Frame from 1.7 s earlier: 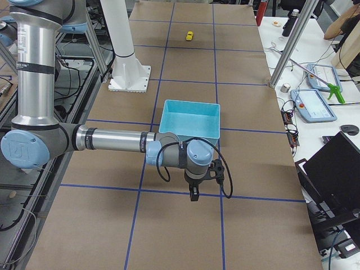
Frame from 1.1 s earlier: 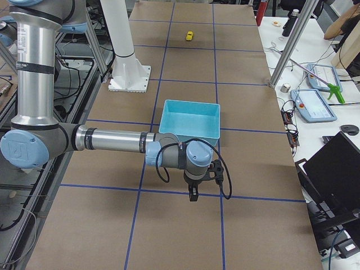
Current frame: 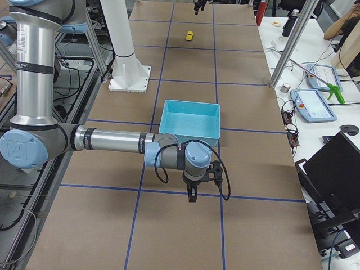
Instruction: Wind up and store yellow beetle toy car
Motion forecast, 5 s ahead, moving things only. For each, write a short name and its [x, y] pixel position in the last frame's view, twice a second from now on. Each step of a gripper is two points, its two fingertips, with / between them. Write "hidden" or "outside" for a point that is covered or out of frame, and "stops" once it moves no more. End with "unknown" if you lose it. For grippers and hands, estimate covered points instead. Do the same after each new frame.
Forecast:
robot's left gripper: [203, 12]/[198, 16] [200, 26]/[190, 28] [200, 31]/[189, 31] [197, 33]/[186, 32] [194, 34]/[184, 33] [192, 36]/[182, 35] [192, 37]/[182, 36] [192, 39]/[183, 38] stops

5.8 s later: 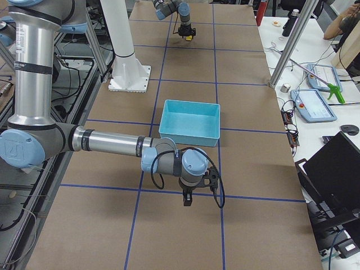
yellow beetle toy car: [190, 36] [188, 36] [190, 38] [193, 39] [195, 42] [196, 47] stops
robot's left gripper: [194, 39]/[185, 39] [193, 40]/[185, 39] [191, 41]/[186, 41] [195, 40]/[190, 40] [201, 46]/[195, 47] [201, 52]/[194, 52] [198, 52]/[192, 53] stops

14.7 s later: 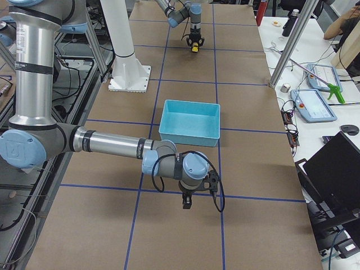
yellow beetle toy car: [195, 48] [195, 47] [194, 46] [193, 47] [192, 49] [190, 51] [187, 57] [181, 68] [175, 78] stops
robot's left gripper: [199, 52]/[193, 52] [198, 51]/[193, 51] [197, 50]/[192, 50] [197, 48]/[191, 48] [202, 43]/[193, 43] [205, 41]/[195, 41] [205, 41]/[194, 41] [204, 41]/[194, 41] [207, 35]/[197, 36] [211, 23]/[201, 25] [210, 11]/[203, 15]
robot's right gripper: [185, 183]/[185, 204] [185, 183]/[185, 203] [185, 183]/[185, 203] [185, 183]/[185, 203] [185, 183]/[185, 203] [185, 183]/[185, 203] [185, 183]/[185, 203] [185, 183]/[185, 203] [185, 183]/[185, 203] [185, 182]/[185, 203] [192, 168]/[195, 187]

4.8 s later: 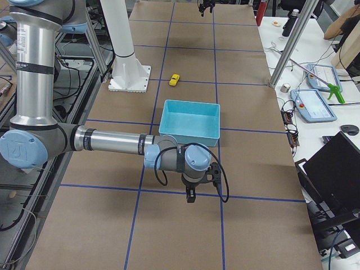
robot's left gripper: [211, 16]/[204, 19] [207, 5]/[203, 9] outside/[200, 0] stops
robot's right gripper: [187, 178]/[188, 199] [199, 147]/[205, 165] [206, 102]/[214, 115] [186, 75]/[196, 84] [169, 73]/[181, 78] [168, 74]/[180, 78] [171, 75]/[182, 78] [173, 75]/[183, 78] [169, 75]/[179, 79] [169, 76]/[179, 80] [172, 75]/[178, 77]

